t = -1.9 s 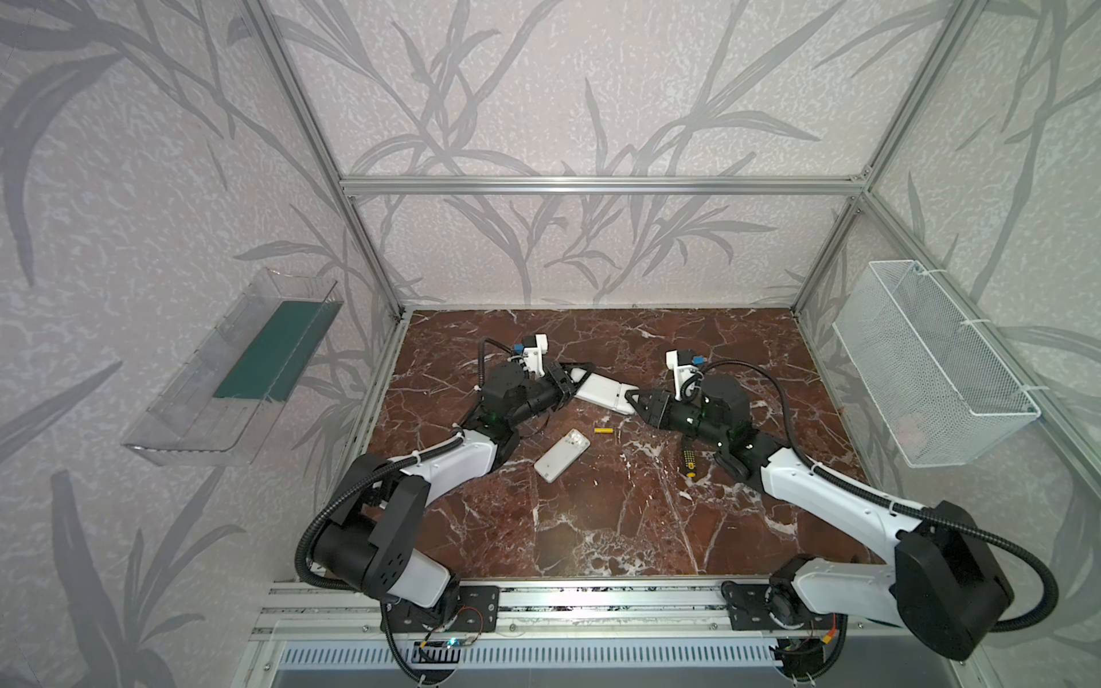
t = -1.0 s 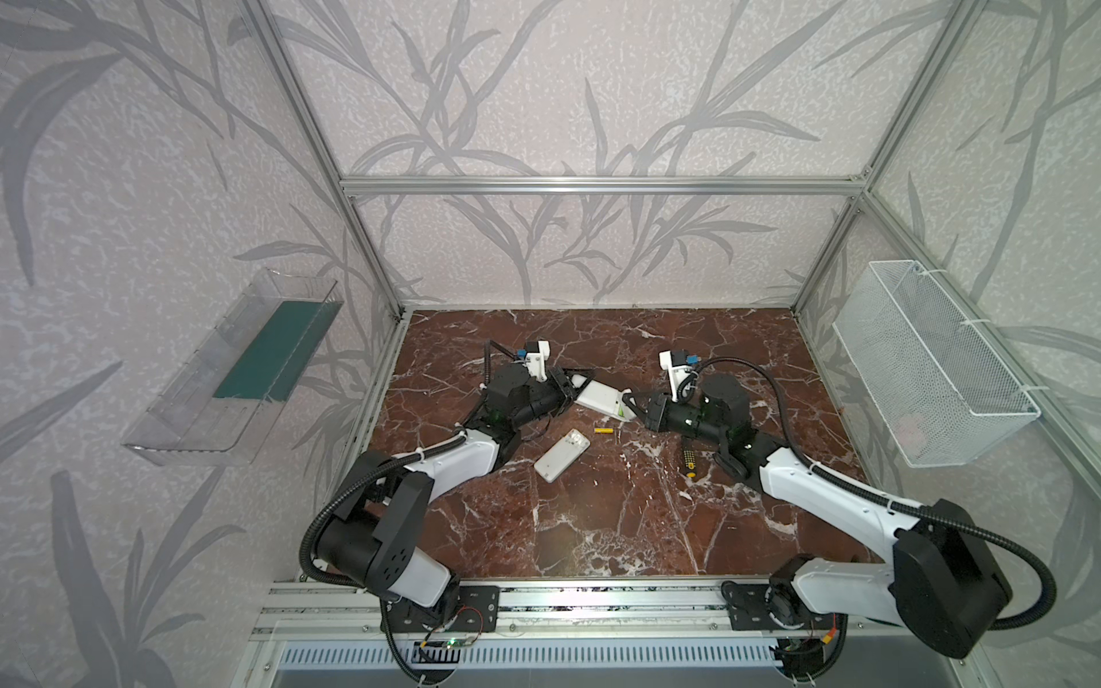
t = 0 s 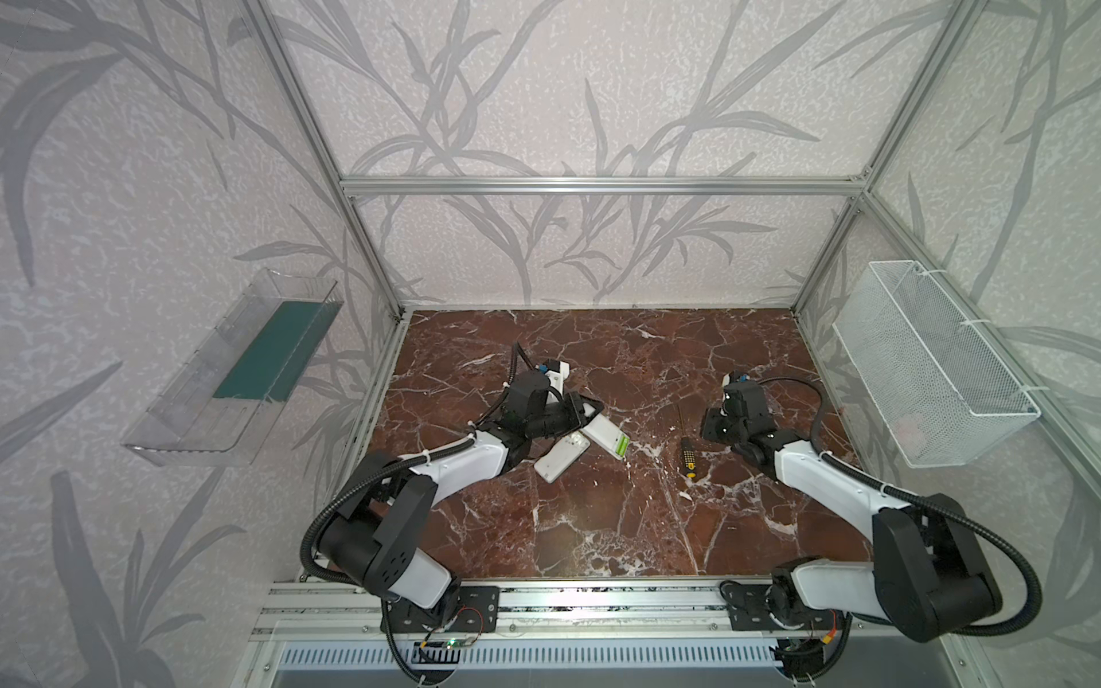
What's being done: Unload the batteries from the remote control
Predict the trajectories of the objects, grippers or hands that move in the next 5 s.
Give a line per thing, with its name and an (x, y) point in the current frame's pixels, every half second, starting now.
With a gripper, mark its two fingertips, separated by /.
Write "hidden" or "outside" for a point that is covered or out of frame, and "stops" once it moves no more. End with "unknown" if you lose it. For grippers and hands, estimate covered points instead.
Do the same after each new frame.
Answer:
white remote control: (604, 433) (601, 438) (597, 443) (597, 444) (599, 442) (604, 434) (603, 428) (601, 434) (599, 452) (590, 466) (599, 476)
robot's left gripper: (598, 407)/(602, 405) (597, 414)/(601, 412) (595, 418)/(599, 416) (592, 422)/(596, 421) (597, 418)/(601, 416) (602, 411)/(606, 409) (605, 408)/(608, 406) (586, 412)/(609, 400) (523, 413)/(558, 398) stops
robot's right gripper: (708, 418)/(711, 419) (707, 424)/(709, 425) (698, 419)/(714, 424) (658, 415)/(683, 406) (607, 458)/(629, 423) (596, 448)/(618, 415) (591, 438)/(605, 415) (594, 441)/(604, 419) (604, 466)/(608, 442) (594, 491)/(595, 462) (595, 479)/(602, 447)

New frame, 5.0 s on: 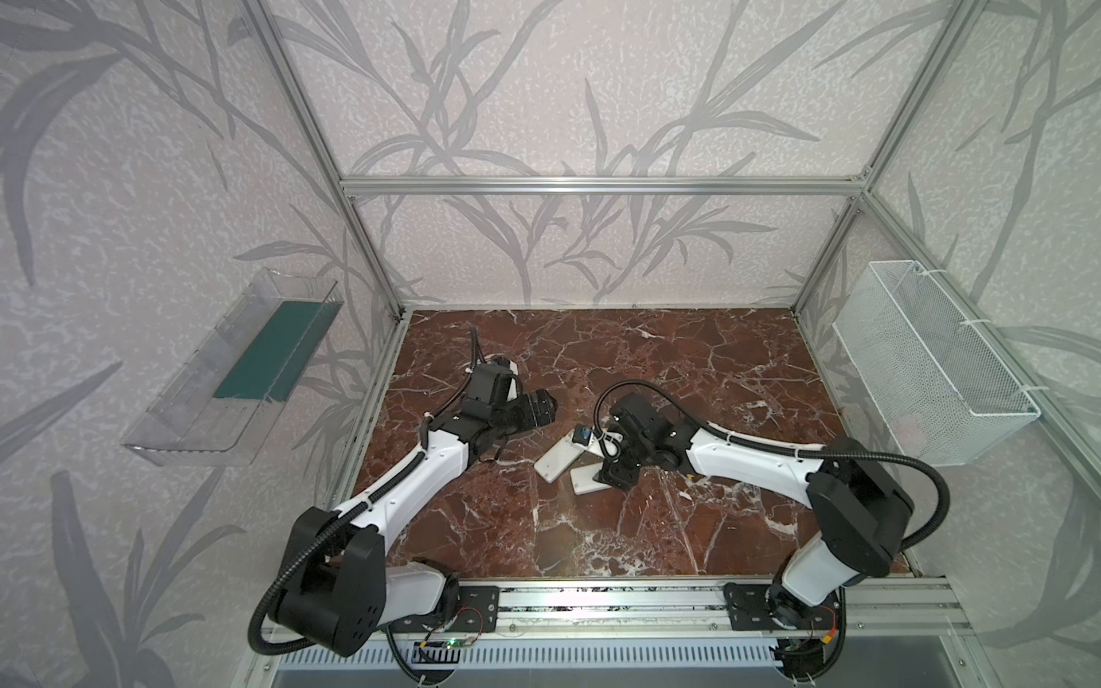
black and yellow screwdriver: (688, 454) (688, 454) (688, 454) (681, 452) (657, 448) (627, 445) (623, 441) (623, 439) (627, 427) stops
robot's left gripper: (518, 415)/(554, 403) (526, 411)/(560, 402) (539, 405)/(569, 396) (548, 405)/(576, 396) (567, 405)/(591, 396) (590, 400)/(603, 395) (600, 399)/(602, 398) (601, 390)/(601, 390) (597, 380)/(597, 380) stops
robot's right gripper: (595, 479)/(602, 447) (650, 447)/(674, 438) (680, 459)/(700, 458) (681, 463)/(692, 463) (651, 464)/(661, 460) (628, 462)/(637, 455) (621, 460)/(630, 453) (619, 455)/(629, 448) (629, 442)/(646, 427) (623, 436)/(637, 423) (626, 432)/(639, 420)

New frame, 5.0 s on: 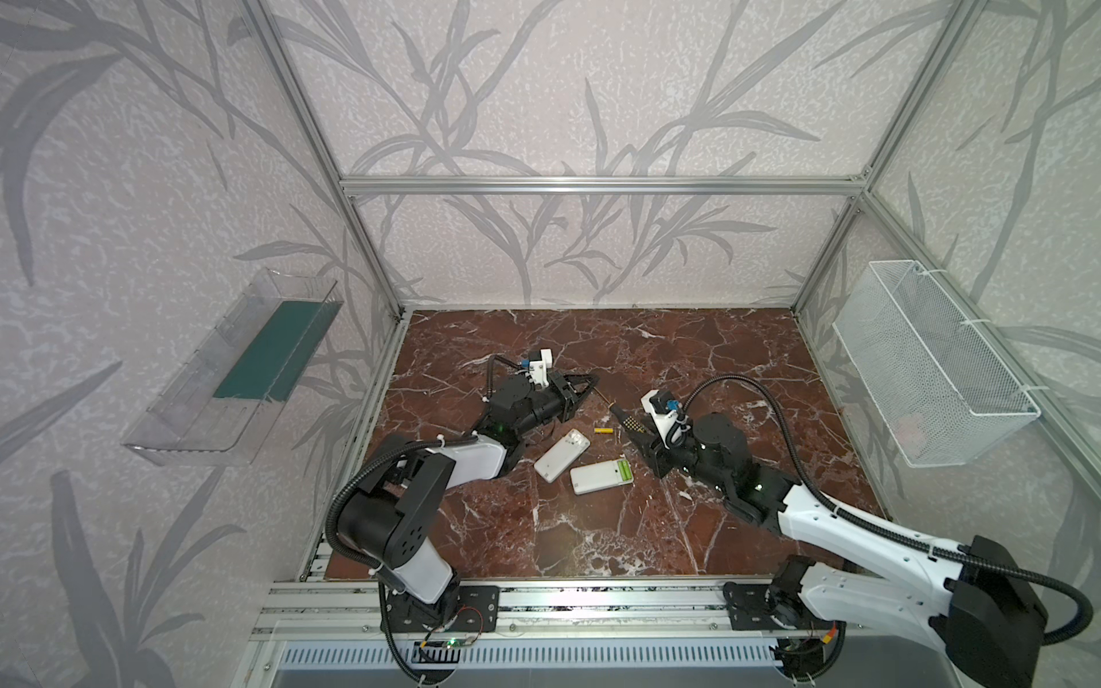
black and yellow screwdriver: (623, 420) (621, 418) (621, 416) (623, 421) (654, 435) (663, 448) (668, 454) (671, 461) (670, 466) (665, 474) (659, 483)
robot's left gripper: (598, 378)/(598, 377) (598, 376)/(598, 376) (599, 375)/(599, 374) (587, 396)/(598, 375) (558, 395)/(592, 395) (582, 426)/(607, 460) (588, 452)/(603, 493) (588, 459)/(600, 493) (587, 467)/(594, 490) stops
robot's right gripper: (626, 432)/(639, 420) (624, 433)/(634, 423) (625, 429)/(633, 422) (633, 438)/(642, 430) (658, 451)/(666, 444) (669, 463)/(679, 456) (676, 469)/(686, 463) (680, 473)/(689, 467) (678, 480)/(688, 474) (678, 496)/(687, 488) (674, 506)/(683, 498)

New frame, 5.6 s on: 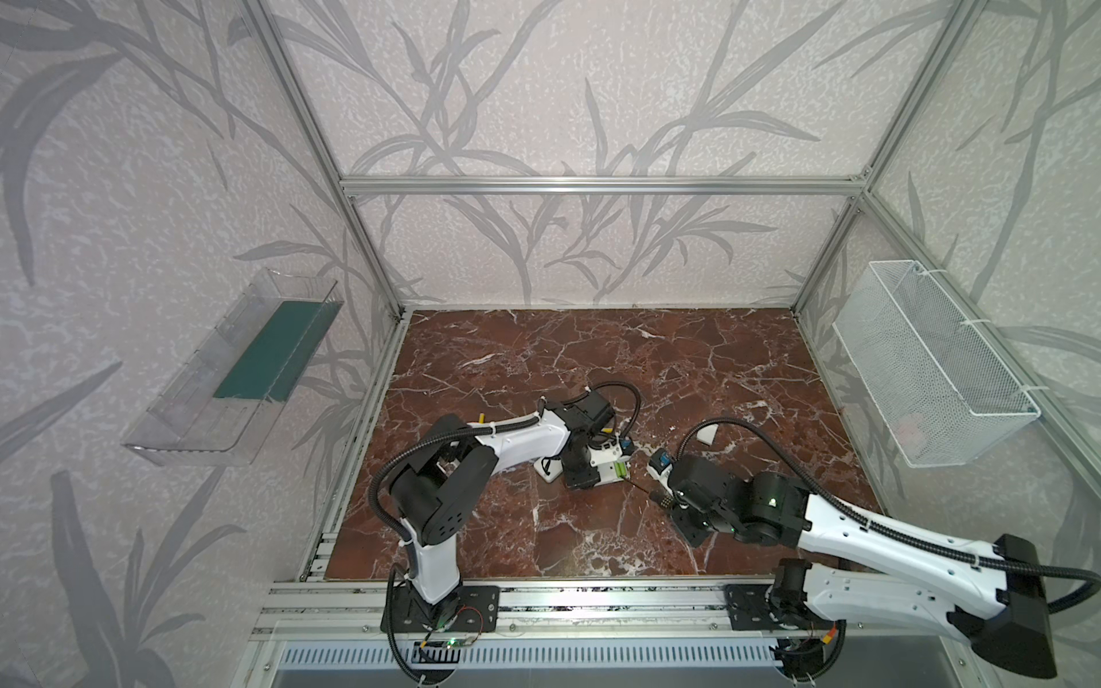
robot's right gripper: (667, 515)/(676, 507) (664, 515)/(673, 506) (663, 515)/(671, 507) (663, 518)/(672, 510) (665, 519)/(674, 510) (664, 524)/(674, 517) (662, 534)/(671, 527) (659, 536)/(668, 529) (656, 533)/(665, 526) (656, 531)/(665, 525) (662, 523)/(672, 518)

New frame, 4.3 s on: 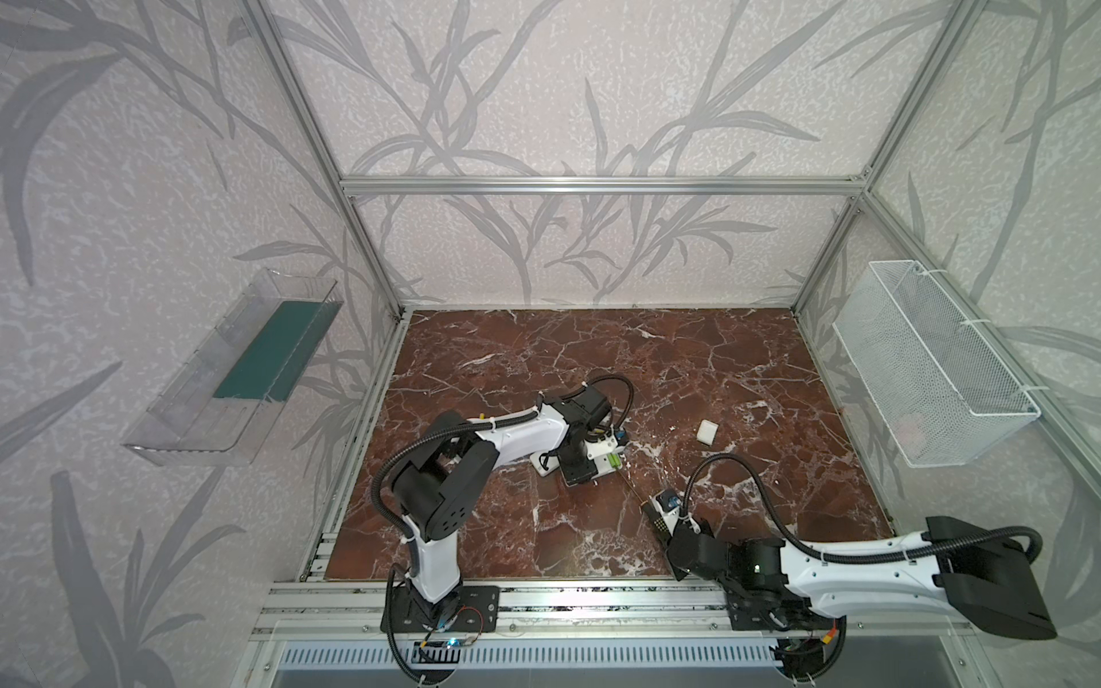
black and yellow screwdriver: (647, 507) (657, 502) (657, 502) (657, 502) (657, 502) (653, 499) (644, 499) (639, 495) (635, 490) stops
green battery: (618, 461) (619, 463) (637, 491) (648, 514) (652, 525) (653, 523) hidden hidden hidden hidden hidden
robot's right gripper: (656, 532)/(664, 525) (659, 524)/(669, 518) (662, 523)/(672, 518) (659, 522)/(668, 516) (659, 522)/(669, 516) (659, 519)/(669, 514) (650, 524)/(660, 518) (648, 519)/(658, 514) (645, 517)/(655, 513) (636, 511)/(647, 507) (632, 509)/(642, 506)

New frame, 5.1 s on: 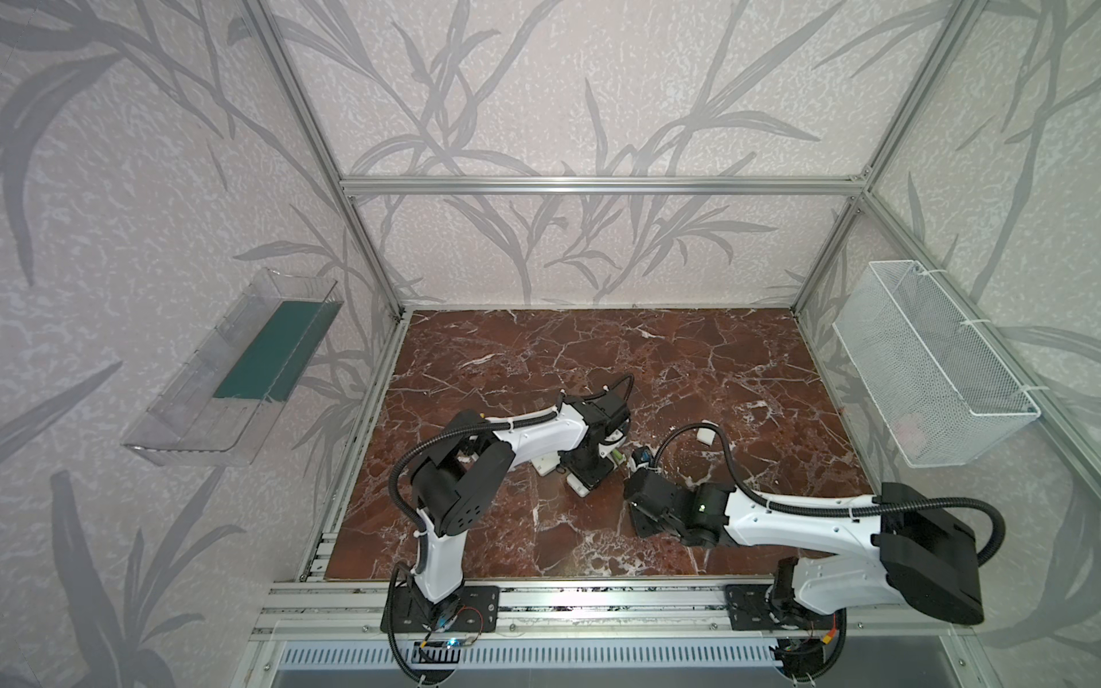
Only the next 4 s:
black and yellow screwdriver: (630, 487) (638, 482) (645, 473) (650, 465) stops
green battery: (616, 456) hidden hidden hidden (594, 432) stops
robot's left gripper: (582, 472)/(597, 487) (586, 473)/(601, 488) (587, 468)/(604, 485) (584, 433)/(610, 454) (541, 402)/(573, 415) (477, 402)/(514, 403) (443, 407)/(480, 403) stops
robot's right gripper: (632, 509)/(643, 505) (639, 509)/(650, 506) (660, 493)/(670, 491) (654, 486)/(664, 484) (645, 475)/(657, 473) (639, 475)/(677, 466) (697, 415)/(741, 411) (702, 407)/(743, 401) (700, 404)/(741, 398)

